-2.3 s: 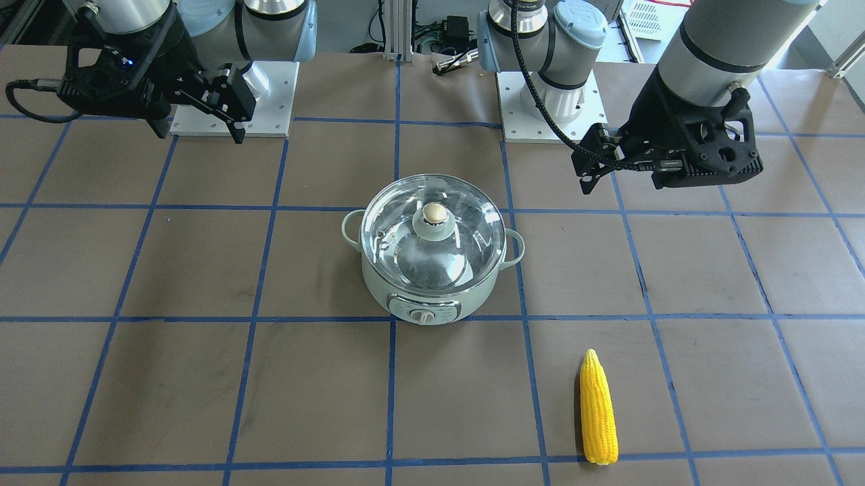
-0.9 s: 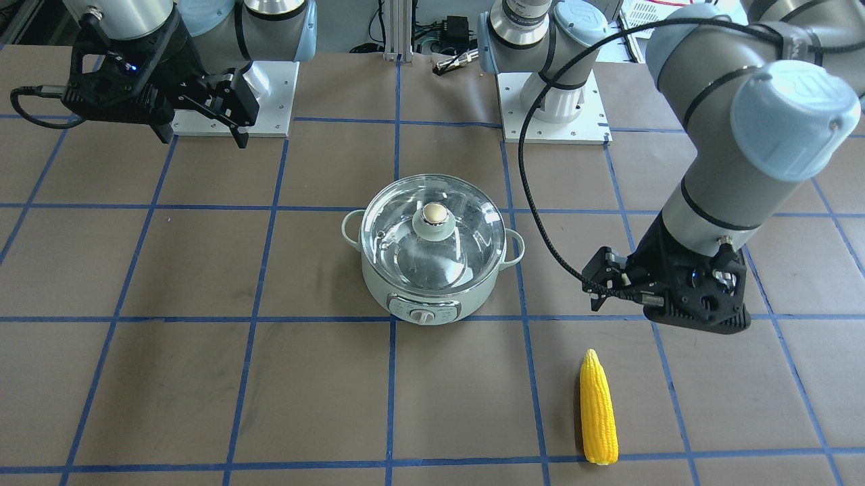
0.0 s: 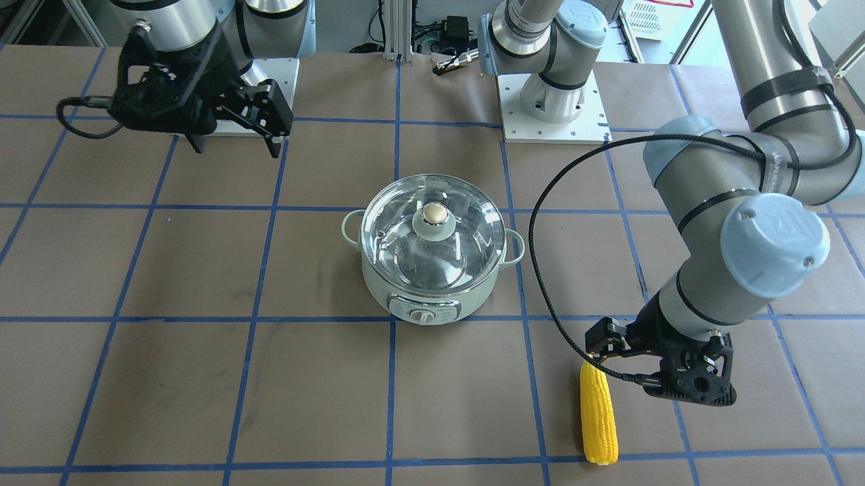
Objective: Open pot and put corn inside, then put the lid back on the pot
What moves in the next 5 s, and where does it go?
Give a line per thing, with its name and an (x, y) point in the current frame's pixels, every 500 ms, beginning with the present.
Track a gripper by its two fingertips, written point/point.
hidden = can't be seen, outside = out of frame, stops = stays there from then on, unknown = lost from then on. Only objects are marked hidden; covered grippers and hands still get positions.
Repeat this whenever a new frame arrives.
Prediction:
glass pot lid: (432, 231) (432, 231) (432, 231) (432, 231) (432, 231) (432, 229) (400, 218) (321, 193) (241, 168) (231, 162) (227, 159)
yellow corn cob: (597, 408) (597, 408) (597, 408) (602, 403) (609, 392) (626, 349) (621, 313) (582, 287) (543, 260) (480, 247) (448, 242)
robot's left gripper: (648, 392)/(591, 384) (632, 410)/(579, 402) (623, 416)/(572, 410) (610, 416)/(574, 411) (615, 401)/(591, 398) (632, 360)/(612, 357) (639, 320)/(618, 318) (600, 289)/(580, 289) (529, 262)/(510, 263) (465, 241)/(446, 241) (453, 243)/(435, 243)
robot's right gripper: (378, 185)/(314, 178) (444, 217)/(386, 210) (457, 225)/(403, 218) (455, 228)/(404, 221) (447, 229)/(410, 223) (443, 228)/(415, 224) (437, 216)/(406, 212) (332, 185)/(296, 184) (247, 148)/(208, 146) (242, 143)/(203, 142) (242, 142)/(202, 141)

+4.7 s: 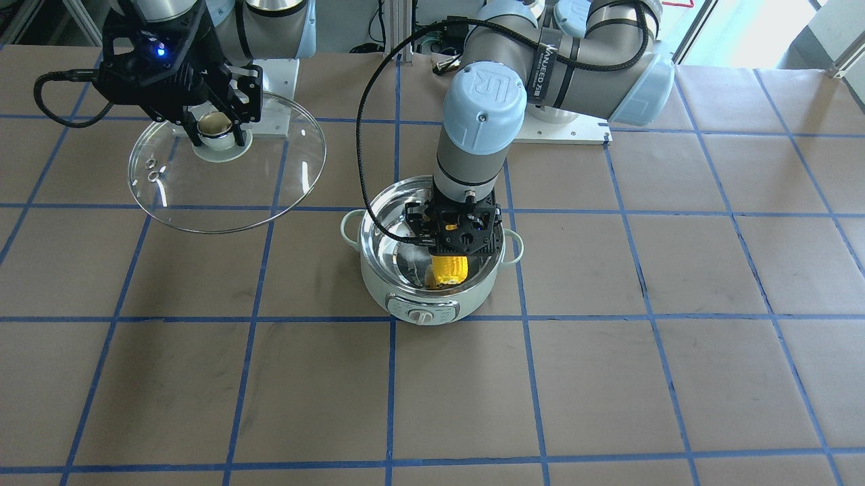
glass pot lid: (227, 159) (227, 159) (227, 159) (228, 159) (235, 161) (307, 183) (389, 211) (414, 223) (431, 232) stops
robot's left gripper: (456, 240)/(438, 241) (452, 243)/(435, 243) (453, 244)/(434, 244) (474, 234)/(423, 235) (510, 232)/(453, 231) (614, 244)/(549, 242) (637, 227)/(568, 224) (637, 225)/(568, 221) (640, 213)/(571, 210) stops
robot's right gripper: (242, 143)/(203, 142) (241, 142)/(202, 141) (241, 142)/(202, 141) (242, 142)/(203, 141) (243, 143)/(204, 142) (314, 167)/(278, 165) (411, 201)/(379, 198) (439, 219)/(408, 217) (441, 222)/(412, 220) stops

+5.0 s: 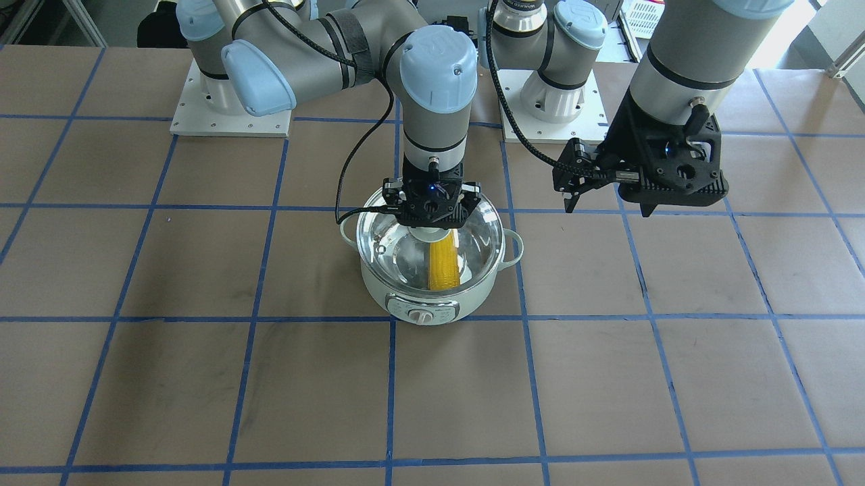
robot's right gripper: (441, 229)/(413, 227) (445, 226)/(416, 223) (449, 222)/(420, 220) (444, 225)/(416, 223) (445, 225)/(416, 223) (444, 230)/(415, 228) (443, 231)/(414, 229) (446, 232)/(410, 230) (438, 228)/(381, 223) (317, 185)/(250, 178) (230, 140)/(161, 131)

